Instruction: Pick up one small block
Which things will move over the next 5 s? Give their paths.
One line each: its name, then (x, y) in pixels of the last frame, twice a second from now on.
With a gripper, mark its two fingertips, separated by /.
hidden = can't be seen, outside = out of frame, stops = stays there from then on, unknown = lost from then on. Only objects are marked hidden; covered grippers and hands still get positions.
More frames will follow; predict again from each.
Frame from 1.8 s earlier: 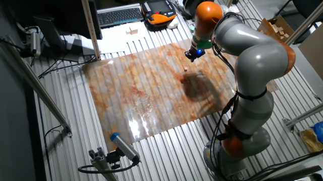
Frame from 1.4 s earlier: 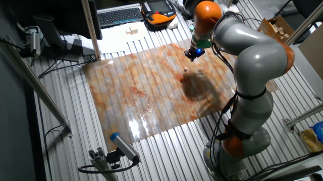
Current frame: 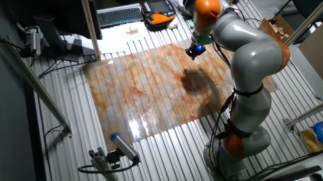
gripper: (192, 60)/(192, 60) (192, 59)/(192, 59) (192, 59)/(192, 59) (191, 59)/(191, 59) (190, 59)/(190, 59) (189, 61)/(189, 61) (188, 62)/(188, 62) (187, 62)/(187, 62) (186, 64)/(187, 64) stops

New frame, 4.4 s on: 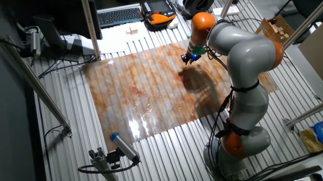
gripper: (185, 64)/(188, 64) (184, 65)/(188, 64) (183, 66)/(188, 65) (182, 67)/(188, 66) (182, 67)/(187, 66) (182, 67)/(188, 66) (182, 68)/(188, 67) stops

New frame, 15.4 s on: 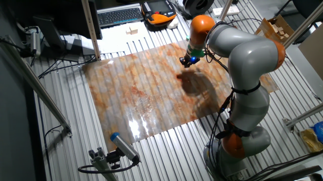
small wooden block: (187, 66) (184, 65) (182, 65) (181, 65) (180, 65) (180, 65) (180, 65) (180, 65) (180, 67) (179, 71) (178, 73)
gripper: (184, 67)/(187, 67) (182, 66)/(185, 65) (180, 65)/(183, 65) (179, 66)/(181, 65) stops

